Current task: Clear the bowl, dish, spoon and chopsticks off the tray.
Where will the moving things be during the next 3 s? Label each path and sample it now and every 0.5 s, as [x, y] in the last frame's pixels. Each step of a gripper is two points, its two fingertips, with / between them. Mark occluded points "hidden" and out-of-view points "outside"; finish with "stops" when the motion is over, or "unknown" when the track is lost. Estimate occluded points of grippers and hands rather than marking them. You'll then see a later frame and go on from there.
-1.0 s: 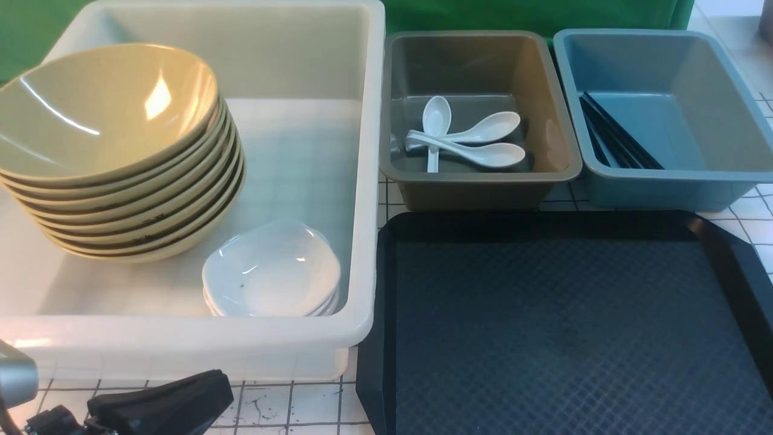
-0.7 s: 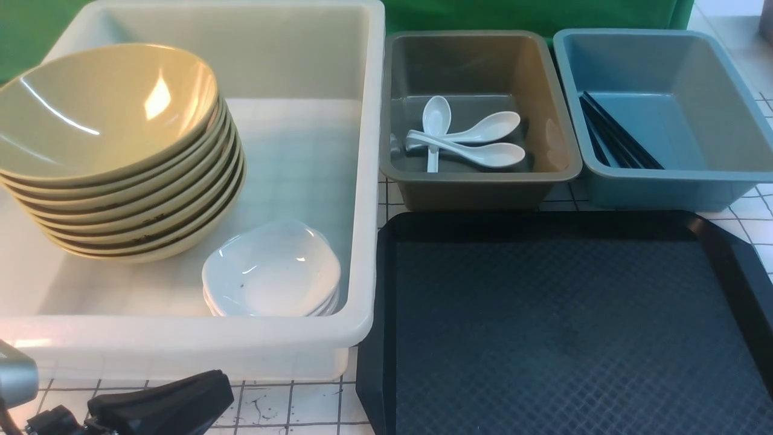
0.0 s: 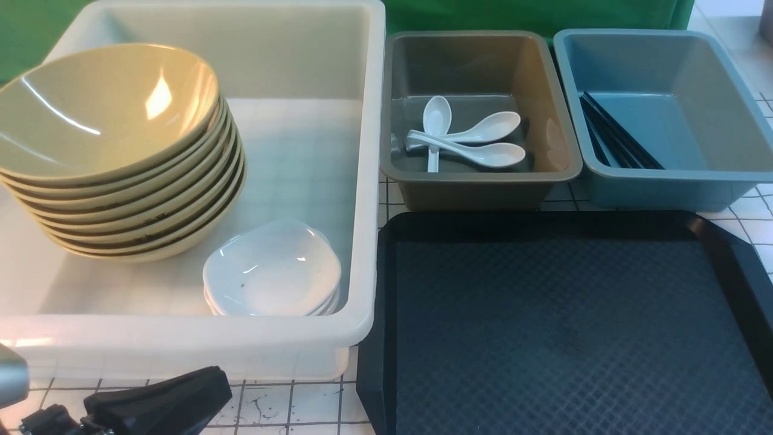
robot's left gripper: [222, 387]/[223, 387] [79, 345]/[79, 345] [80, 398]/[80, 398] stops

